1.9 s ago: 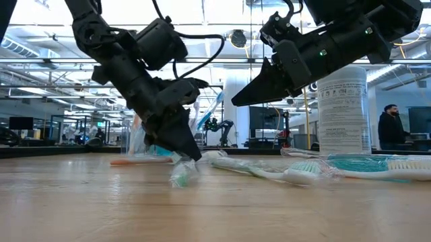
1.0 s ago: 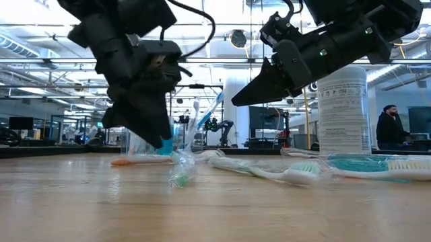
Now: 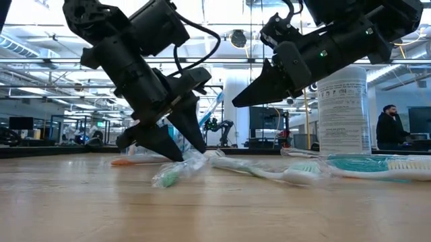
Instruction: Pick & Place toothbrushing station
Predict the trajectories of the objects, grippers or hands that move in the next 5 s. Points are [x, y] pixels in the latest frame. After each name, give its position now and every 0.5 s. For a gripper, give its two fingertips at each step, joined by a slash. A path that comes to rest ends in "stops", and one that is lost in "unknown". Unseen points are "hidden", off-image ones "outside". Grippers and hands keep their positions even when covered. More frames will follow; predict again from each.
wrapped green and white toothbrush: [182, 169] [174, 162] [170, 146] [157, 102] [144, 86] [136, 106] [129, 114] [129, 117] stops
robot's left gripper: [186, 162]/[203, 151] [194, 159]/[199, 156] [206, 113]/[207, 112] [174, 45]/[175, 44] [153, 41]/[153, 41] [143, 74]/[144, 74] [133, 80]/[136, 80] [144, 88]/[145, 88] [129, 73]/[139, 70] [120, 102]/[129, 95] [130, 98]/[138, 91]

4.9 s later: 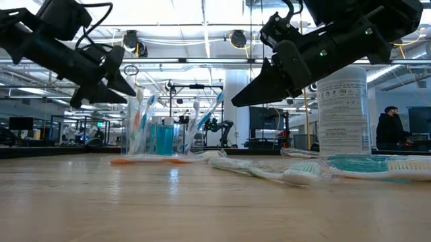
wrapped orange and white toothbrush: [167, 159] [167, 159] [167, 159] [167, 159] [167, 159] [167, 159] [167, 159] [167, 159] [162, 159] [159, 159] [157, 159]
robot's left gripper: [128, 101]/[137, 94] [129, 103]/[137, 96] [136, 103]/[136, 103] [129, 111]/[129, 111] [129, 113]/[133, 110] [116, 123]/[121, 118] [125, 94]/[127, 87] [123, 91]/[125, 83] stops
robot's right gripper: [235, 102]/[238, 103] [234, 102]/[238, 103] [233, 104]/[237, 105] [233, 104]/[237, 105] [233, 104]/[237, 105] [232, 102]/[238, 107] [217, 119]/[226, 127] [219, 149]/[231, 153] [220, 149]/[232, 154] [212, 140]/[223, 147] [207, 148]/[218, 156]

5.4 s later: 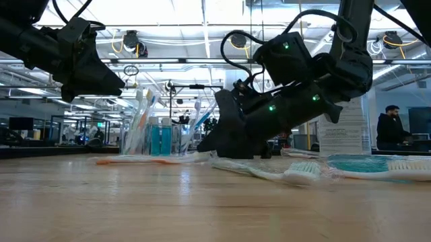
wrapped green and white toothbrush: [133, 121] [133, 121] [133, 121] [133, 121] [133, 121] [133, 121] [133, 121] [133, 121] [131, 121] [123, 120] [123, 120]
wrapped orange and white toothbrush: [153, 159] [139, 157] [162, 126] [185, 95] [195, 89] [187, 104] [190, 77] [192, 95] [185, 112] [180, 120] [179, 120]
clear toothbrush holder: [160, 140] [160, 140] [160, 140] [160, 140] [160, 140] [160, 140] [160, 140] [160, 140] [158, 140] [150, 140] [150, 140]
robot's left gripper: [123, 91]/[125, 83] [123, 91]/[125, 83] [123, 89]/[125, 82] [130, 73]/[130, 65] [132, 68]/[132, 61] [134, 68]/[134, 62] [132, 74]/[133, 68] stops
robot's right gripper: [205, 156]/[214, 161] [200, 153]/[201, 154] [214, 79]/[214, 79] [214, 19]/[214, 19] [212, 51]/[212, 51] [200, 86]/[200, 86] [206, 43]/[206, 43] [209, 57]/[209, 57] [200, 83]/[200, 83] [198, 90]/[198, 85] [224, 86]/[224, 75]

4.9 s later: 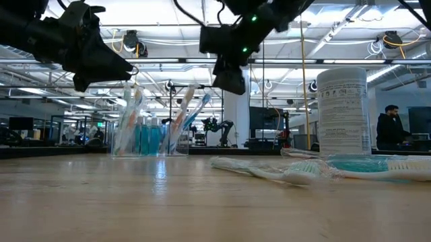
wrapped green and white toothbrush: [268, 171] [268, 171] [268, 171] [268, 171] [254, 138] [230, 83] [205, 28] [168, 14] [137, 66] [129, 100] [123, 112]
robot's left gripper: [132, 75]/[133, 67] [131, 67]/[130, 55] [160, 22]/[156, 4] [238, 50]/[233, 41] [273, 153]/[258, 166] [265, 178]/[259, 180] [240, 38]/[240, 37] outside [144, 53]/[145, 53] [136, 80]/[136, 80] [127, 83]/[128, 83]
robot's right gripper: [216, 85]/[217, 74] [252, 99]/[253, 99] [273, 81]/[268, 89] [284, 36]/[276, 49] [299, 56]/[290, 69] [299, 52]/[289, 65] [299, 52]/[289, 66] [299, 52]/[289, 66] [298, 52]/[289, 66] [297, 54]/[288, 67] [298, 58]/[289, 71]

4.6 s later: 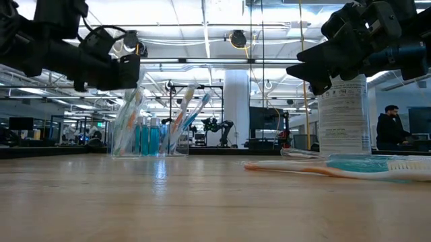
wrapped green and white toothbrush: [128, 106] [122, 113] stops
wrapped purple and white toothbrush: [319, 155] [319, 155] [319, 155] [319, 155] [319, 155] [319, 155] [319, 155] [319, 155] [319, 155] [305, 149] [283, 141]
robot's left gripper: [137, 85]/[137, 85] [124, 85]/[125, 85] [125, 103]/[126, 103] [122, 100]/[129, 101] [126, 66]/[134, 63] [130, 64]/[135, 61] [132, 66]/[137, 62] [130, 73]/[135, 69] stops
robot's right gripper: [297, 54]/[288, 67] [298, 58]/[289, 71] [292, 62]/[286, 75] [290, 59]/[286, 76] [283, 73]/[285, 85] outside/[261, 16] [329, 105]/[331, 107] [357, 144]/[364, 140] [343, 149]/[352, 145] [349, 163]/[357, 161] [326, 152]/[326, 152]

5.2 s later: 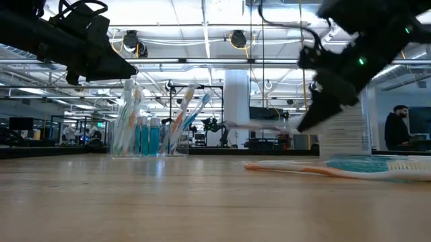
wrapped purple and white toothbrush: [265, 126] [223, 108] [177, 95] [146, 82] [154, 99] [157, 98] [157, 97] [157, 97] [159, 99] [167, 97] [176, 92]
robot's left gripper: [131, 74]/[136, 70] [131, 74]/[136, 70] [147, 31]/[145, 20] [155, 79]/[153, 68] [183, 81]/[183, 69] [191, 85]/[190, 75] [188, 90]/[188, 82] [188, 92]/[188, 89] [190, 91]/[190, 90] [192, 95]/[192, 94] [204, 55]/[205, 55]
robot's right gripper: [300, 127]/[300, 127] [255, 70]/[256, 70] [233, 88]/[231, 85] [199, 75]/[197, 71] [200, 77]/[198, 74] [202, 81]/[200, 78] [204, 86]/[202, 82] [198, 84]/[196, 80] [201, 84]/[200, 80] [209, 85]/[204, 72] [219, 53]/[220, 47]

